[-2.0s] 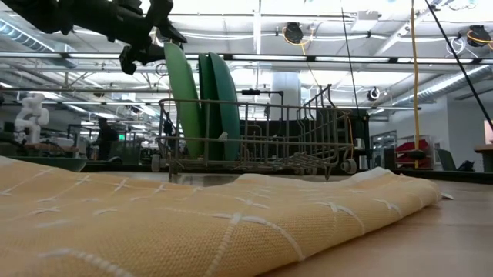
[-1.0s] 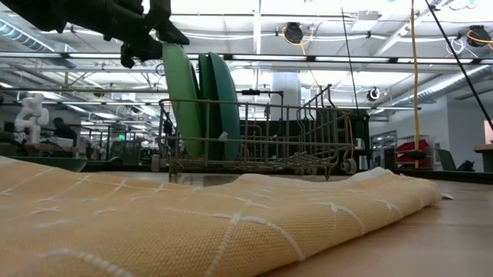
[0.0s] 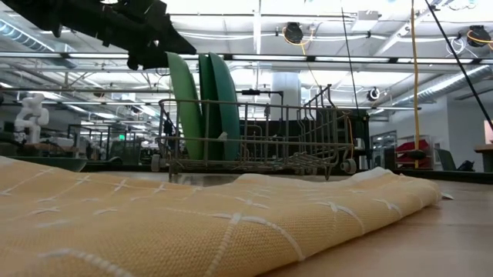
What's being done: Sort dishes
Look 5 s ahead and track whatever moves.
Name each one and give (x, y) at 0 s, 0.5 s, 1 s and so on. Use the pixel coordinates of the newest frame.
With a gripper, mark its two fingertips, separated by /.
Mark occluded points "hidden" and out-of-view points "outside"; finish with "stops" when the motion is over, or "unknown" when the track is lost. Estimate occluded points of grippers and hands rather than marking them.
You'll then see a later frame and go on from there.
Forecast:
light green plate: (185, 105) (181, 107) (177, 108) (173, 110) stops
dark blue-green plate: (31, 165) (31, 165) (31, 165) (31, 165) (31, 165) (31, 165) (31, 165) (31, 165) (31, 165) (31, 165) (32, 152)
robot's left gripper: (184, 62)/(196, 51) (171, 67)/(184, 57) (167, 78)/(176, 69) (158, 95)/(159, 89) (128, 105)/(120, 90) (115, 112)/(99, 89) outside outside outside stops
robot's right gripper: outside outside outside outside outside outside outside (69, 22)/(82, 30) outside/(16, 107) (23, 164)/(37, 148) (47, 175)/(48, 173)

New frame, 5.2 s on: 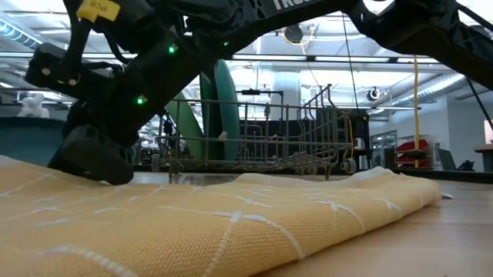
dark blue-green plate: (32, 143) (57, 108) (105, 26) (161, 4) (206, 0) hidden hidden hidden hidden hidden hidden
robot's right gripper: (50, 178)/(50, 177) (52, 119)/(52, 119) outside outside outside outside outside outside outside outside outside

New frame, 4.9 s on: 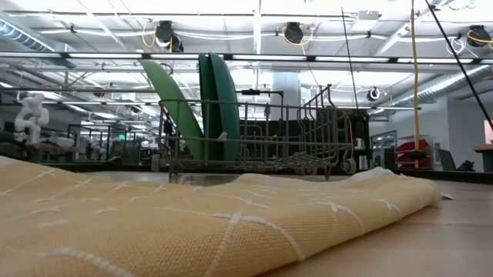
dark blue-green plate: hidden (300, 0) (305, 3) (317, 1) (325, 0) hidden hidden (303, 0) (287, 21) (272, 53) (262, 85)
robot's left gripper: outside outside outside outside outside outside outside outside outside (277, 27)/(278, 26) (268, 47)/(270, 46)

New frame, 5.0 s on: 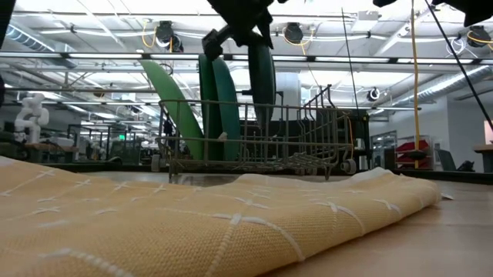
dark green plate: (210, 108) (213, 109) (199, 110) (196, 113) stops
teal plate: (226, 107) (230, 109) (230, 109) (219, 111) (213, 114) stops
dark blue-green plate: (262, 85) (259, 111) (257, 114) (243, 124) (235, 126) stops
yellow checked towel: (193, 218) (193, 218) (193, 218) (193, 218) (193, 218) (193, 218) (193, 218) (193, 218) (194, 218) (195, 218) (212, 220)
robot's left gripper: (268, 47)/(270, 46) (268, 74)/(270, 73) (259, 73)/(269, 68) (256, 45)/(267, 41) (253, 12)/(263, 9) (168, 11)/outside (0, 71)/outside outside outside outside outside
robot's right gripper: outside outside outside (335, 7)/(326, 19) (320, 26)/(313, 36) (324, 15)/(314, 26) stops

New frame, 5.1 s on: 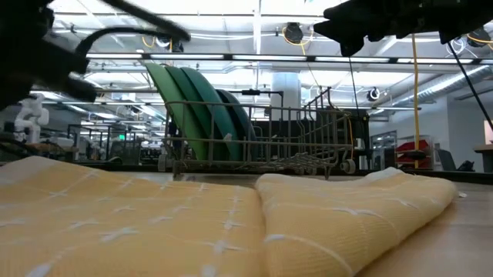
white plate: hidden (48, 73) (223, 8) (282, 11) (284, 17) (288, 20) (291, 17) (294, 10) (293, 7) (298, 5) (305, 3)
robot's left gripper: outside (108, 59)/(107, 59) outside outside outside outside outside outside outside outside outside
robot's right gripper: (322, 14)/(313, 26) (322, 14)/(313, 26) (324, 5)/(314, 19) outside/(314, 11) (314, 9)/(312, 22) (312, 10)/(313, 25) (313, 14)/(316, 22) (317, 23)/(318, 25) (317, 22)/(318, 23) (320, 29)/(321, 30) (327, 14)/(328, 14)

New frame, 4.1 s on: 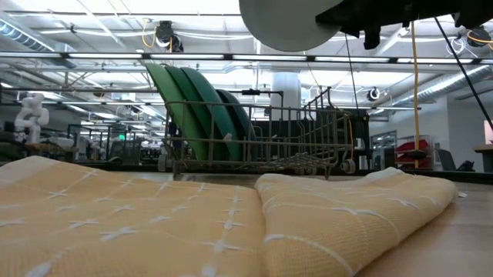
white plate: (293, 7) (299, 5) (306, 2) (313, 0) (315, 0) (313, 0) (305, 16) (289, 28) (283, 23) (285, 12) (284, 8)
robot's right gripper: (317, 22)/(318, 23) (320, 30)/(321, 30) (330, 9)/(331, 9) outside outside outside (335, 10)/(337, 10) (309, 30)/(310, 29) (315, 12)/(317, 11) (313, 4)/(315, 3) (307, 5)/(309, 4)

